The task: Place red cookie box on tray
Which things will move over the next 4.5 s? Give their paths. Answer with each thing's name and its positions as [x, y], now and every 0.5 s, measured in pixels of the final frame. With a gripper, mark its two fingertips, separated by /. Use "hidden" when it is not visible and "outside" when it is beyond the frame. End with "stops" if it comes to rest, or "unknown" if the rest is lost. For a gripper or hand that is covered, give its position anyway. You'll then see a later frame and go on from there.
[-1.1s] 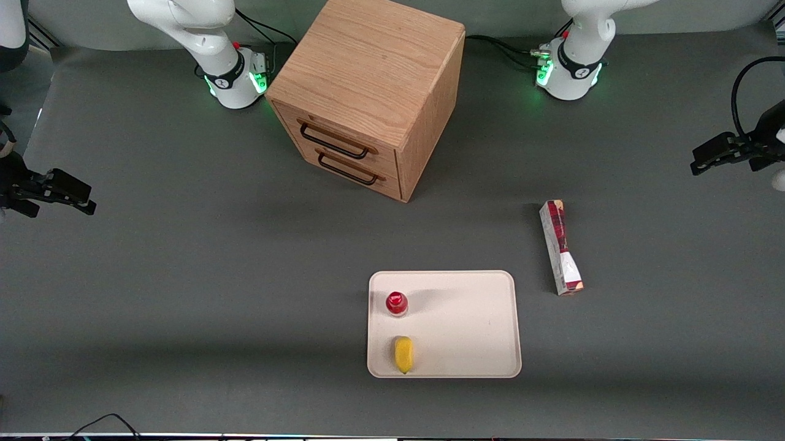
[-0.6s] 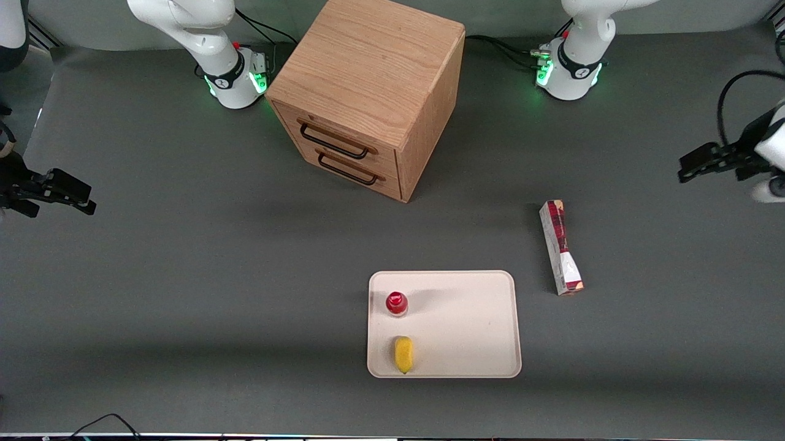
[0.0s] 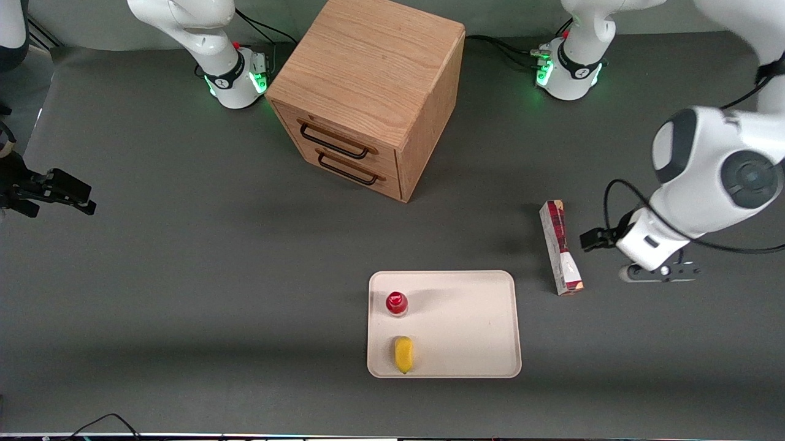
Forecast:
red cookie box: [561, 247] [561, 247] [561, 248] [561, 249] [583, 261] [578, 289] [518, 326] [506, 326] [499, 323] [499, 323]
gripper: [587, 248]/[629, 246] [562, 252]/[598, 248] [546, 251]/[575, 244] [556, 250]/[561, 249] [578, 263]/[580, 263] [575, 291]/[577, 291] [511, 332]/[513, 332] [499, 325]/[502, 325] [493, 335]/[525, 334] [581, 306]/[625, 302]

